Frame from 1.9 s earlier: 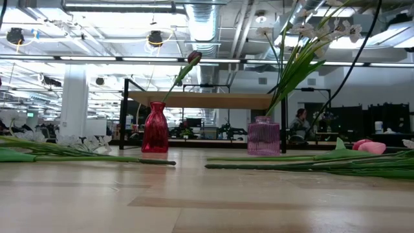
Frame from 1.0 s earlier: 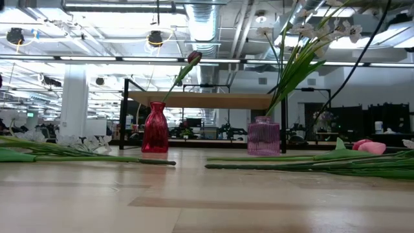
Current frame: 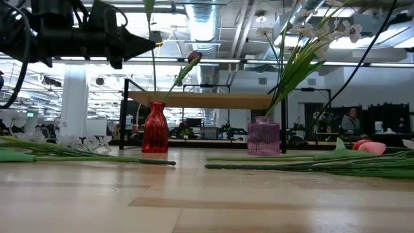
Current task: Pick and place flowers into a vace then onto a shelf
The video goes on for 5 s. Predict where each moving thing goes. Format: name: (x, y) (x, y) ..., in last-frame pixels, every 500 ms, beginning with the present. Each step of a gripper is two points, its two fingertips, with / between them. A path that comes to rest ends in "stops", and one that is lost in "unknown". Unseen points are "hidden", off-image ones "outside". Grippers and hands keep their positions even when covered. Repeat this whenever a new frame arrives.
yellow-orange tulip: (152, 34) (156, 43) (160, 56) (161, 72) (178, 88) stops
robot's left gripper: (156, 46)/(156, 46) (163, 61)/(163, 61) (163, 67)/(163, 67) (163, 71)/(164, 70) (162, 71)/(165, 65) (152, 17)/(149, 6) (170, 28)/(164, 18) (196, 102)/(192, 100) (218, 140)/(219, 143) (213, 159)/(214, 162) (209, 164)/(209, 164)

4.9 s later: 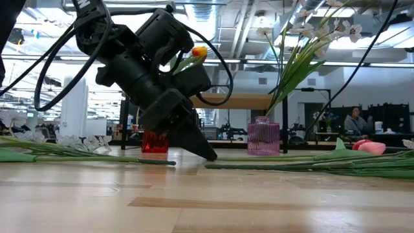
pink tulip: (304, 155) (310, 155) (273, 155) (219, 155) (202, 149) hidden hidden hidden hidden hidden hidden
white blossom spray: (65, 146) (65, 146) (63, 146) (51, 145) (44, 145) stops
robot's left gripper: (210, 164)/(210, 164) (193, 175)/(193, 175) (153, 179)/(153, 179) (72, 156)/(72, 156) (81, 141)/(81, 141) (95, 90)/(95, 90) outside outside outside outside outside

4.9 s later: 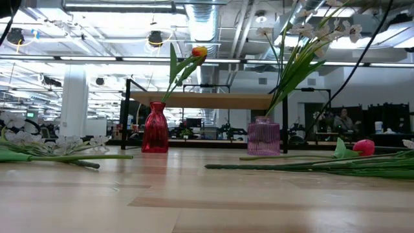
robot's right gripper: outside outside outside outside outside outside outside outside (245, 6)/(245, 6) (240, 30)/(240, 30) (235, 41)/(235, 41)

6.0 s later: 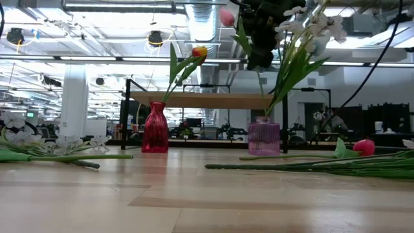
pink tulip: (248, 63) (245, 71) (245, 85) (244, 87) (244, 88) (244, 88) (244, 88) (244, 88) (243, 90) (244, 89) (249, 88)
purple ribbed glass vase: (263, 137) (268, 137) (268, 137) (268, 137) (268, 137) (268, 137) (268, 137) (268, 137) (268, 137) (268, 137) (274, 137)
white blossom spray: (298, 65) (290, 65) (289, 65) (289, 65) (289, 65) (289, 65) (289, 65) (289, 65) (289, 65) (289, 65) (300, 65)
blue-white tulip: (292, 85) (294, 81) (294, 80) (294, 80) (294, 80) (294, 80) (294, 80) (294, 80) (294, 80) (294, 80) (300, 83)
robot's right gripper: (249, 67)/(249, 68) (252, 67)/(252, 70) (253, 69)/(252, 72) (254, 71)/(253, 74) (239, 58)/(240, 60) (233, 50)/(236, 56) (223, 38)/(225, 46) (223, 44)/(226, 52) (217, 66)/(219, 72) (223, 68)/(224, 70) (233, 68)/(233, 68)

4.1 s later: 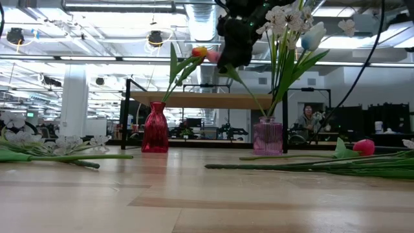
pink tulip: (243, 91) (245, 88) (250, 88) (255, 88) (257, 88) stops
purple ribbed glass vase: (268, 137) (268, 137) (276, 137) (282, 137) stops
white blossom spray: (289, 65) (289, 65) (303, 65) (315, 65) (321, 65) stops
blue-white tulip: (294, 80) (294, 80) (302, 84) (308, 87) stops
robot's right gripper: (218, 67)/(220, 73) (225, 68)/(226, 69) (234, 68)/(234, 68) (237, 71)/(237, 71) (238, 69)/(239, 71) (238, 53)/(238, 57) (251, 25)/(252, 31) outside outside outside outside

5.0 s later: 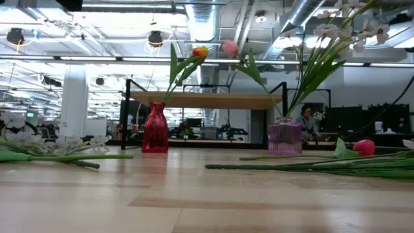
robot's left gripper: outside outside outside outside outside outside outside (88, 32)/(57, 12) (72, 83)/(55, 78) (57, 143)/(36, 147) (52, 155)/(31, 159)

